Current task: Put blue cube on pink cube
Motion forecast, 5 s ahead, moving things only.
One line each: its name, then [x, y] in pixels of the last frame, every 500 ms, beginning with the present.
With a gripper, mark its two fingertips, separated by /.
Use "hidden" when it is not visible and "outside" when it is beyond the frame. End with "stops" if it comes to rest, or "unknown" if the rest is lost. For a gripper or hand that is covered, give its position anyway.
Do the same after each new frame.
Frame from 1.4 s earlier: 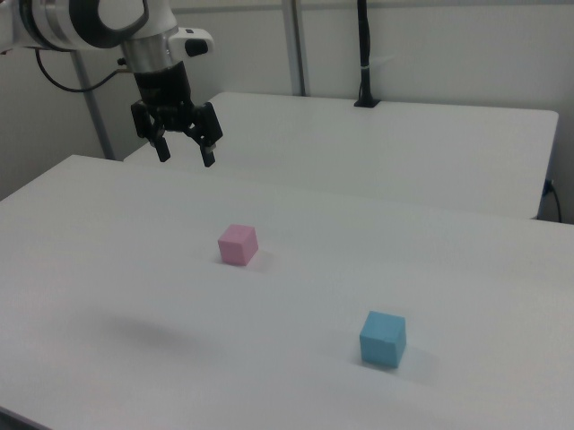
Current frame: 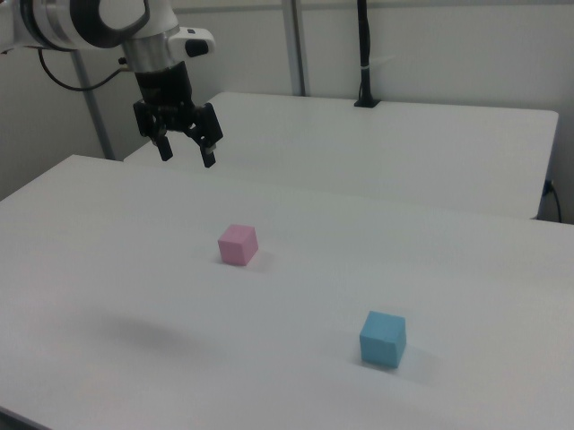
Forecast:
black robot gripper: [167, 159]/[210, 166] [168, 159]/[211, 166] [168, 160]/[211, 166] [168, 160]/[212, 166] [168, 161]/[212, 166] [168, 161]/[212, 166] [194, 175]/[241, 179] [235, 196]/[283, 200] [272, 222]/[322, 226] [301, 258]/[352, 264] [330, 295]/[381, 302]

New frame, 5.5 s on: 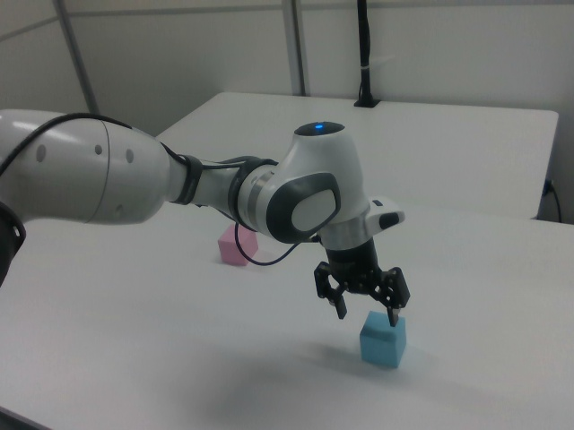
blue cube: [383, 340] [383, 340] [383, 340] [344, 292] [306, 244] [277, 224] [249, 209] [223, 196] [226, 211] [231, 219] [234, 223]
black robot gripper: [342, 317]/[394, 324] [352, 327]/[401, 334] [362, 336]/[409, 344] [323, 287]/[365, 297] [283, 238]/[321, 249] [254, 218]/[290, 229] [228, 203]/[261, 214] [203, 190]/[234, 200] [207, 206]/[236, 215] [212, 213]/[241, 221] [215, 211]/[245, 218]

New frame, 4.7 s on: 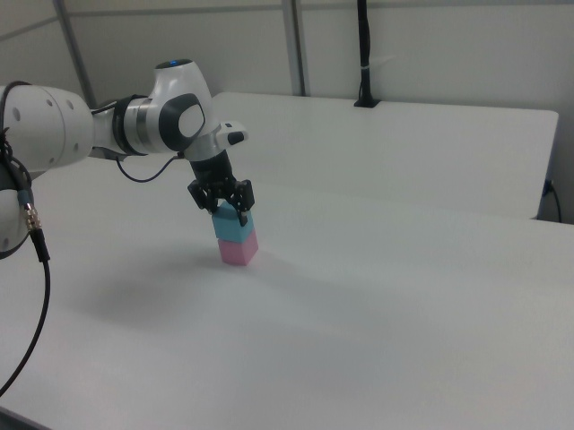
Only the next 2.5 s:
black robot gripper: [214, 216]/[243, 224] [215, 207]/[247, 213] [204, 191]/[238, 198] [159, 156]/[194, 169] [144, 143]/[181, 157] [154, 149]/[195, 162]

